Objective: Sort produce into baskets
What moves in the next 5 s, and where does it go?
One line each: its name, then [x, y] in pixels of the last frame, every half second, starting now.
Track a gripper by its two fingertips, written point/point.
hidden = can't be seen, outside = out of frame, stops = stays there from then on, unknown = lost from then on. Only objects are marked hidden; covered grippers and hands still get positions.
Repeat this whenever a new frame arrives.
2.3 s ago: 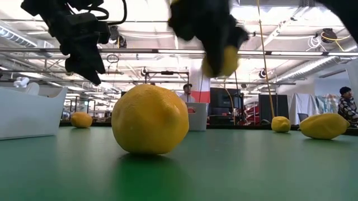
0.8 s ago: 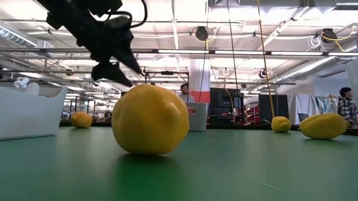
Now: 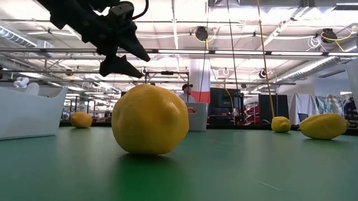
robot's left gripper: [142, 76]/[149, 60] [142, 74]/[148, 56] [141, 73]/[147, 55] [141, 73]/[147, 55] [141, 73]/[147, 55] [141, 73]/[147, 55] [138, 76]/[144, 60] [155, 40]/[149, 18] [140, 50]/[141, 38] [83, 85]/[95, 85] [76, 98]/[91, 98]
robot's right gripper: outside [321, 57]/[317, 62] [325, 106]/[320, 105] [325, 129]/[319, 127] [324, 130]/[319, 129] [290, 91]/[290, 97] outside outside outside outside outside

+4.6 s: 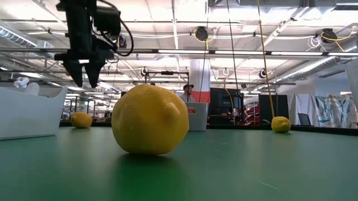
orange-yellow lemon: [81, 120] [81, 120] [81, 120] [83, 121] [100, 113] [138, 78] [216, 20] [271, 1] hidden hidden hidden
robot's left gripper: [81, 87]/[94, 87] [76, 101]/[92, 101] [75, 114]/[91, 114] [79, 124]/[95, 125] [81, 124]/[93, 125] [139, 96]/[149, 84] [209, 28]/[212, 1] outside outside outside outside

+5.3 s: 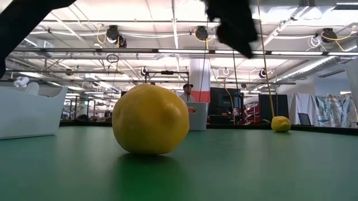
yellow lemon: [281, 124] [281, 124] [281, 124] [281, 124] [280, 124] [279, 124] [275, 121] [272, 80] [340, 3] hidden hidden
robot's left gripper: [257, 57]/[263, 39] [180, 39]/[170, 22] outside outside [84, 38]/[90, 27] [96, 53]/[101, 38] [97, 52]/[102, 36] [103, 48]/[108, 34] [120, 58]/[123, 51] [144, 65]/[144, 54] [148, 61]/[150, 47]
robot's right gripper: outside [267, 35]/[283, 39] [261, 76]/[276, 73] [267, 109]/[283, 106] [272, 123]/[290, 120] [270, 128]/[287, 126] [270, 127]/[280, 127] [262, 81]/[275, 91] outside outside outside

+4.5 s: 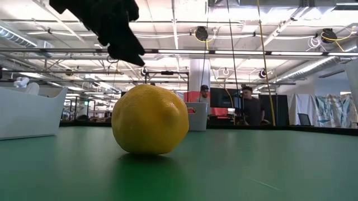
yellow lemon: [150, 119] [150, 119] [150, 119] [150, 119] [158, 120] [166, 120] [175, 121] [185, 100] hidden hidden hidden
robot's left gripper: [144, 65]/[144, 54] [148, 61]/[150, 47] [149, 59]/[152, 43] [147, 57]/[146, 39] [140, 61]/[134, 44] [130, 70]/[122, 54] [129, 70]/[121, 53] [131, 69]/[124, 52] [133, 67]/[127, 50] [143, 58]/[140, 40] [144, 57]/[141, 38]
robot's right gripper: outside outside outside outside [172, 10]/[202, 52] [134, 81]/[173, 108] [164, 120]/[196, 127] [183, 102]/[201, 109] outside outside outside

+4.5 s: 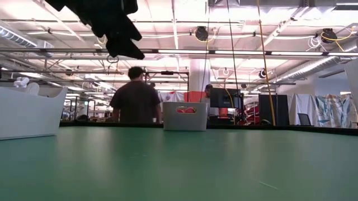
robot's left gripper: [143, 58]/[140, 40] [144, 57]/[141, 38] [143, 47]/[140, 20] outside outside outside [92, 17]/outside [102, 41]/[103, 23] [106, 47]/[106, 29] [107, 49]/[106, 30] [107, 52]/[106, 33]
robot's right gripper: outside outside outside outside outside [254, 14]/[254, 14] [252, 45]/[252, 45] [261, 47]/[261, 47] [269, 53]/[269, 53] [269, 69]/[269, 69] [269, 72]/[269, 72]

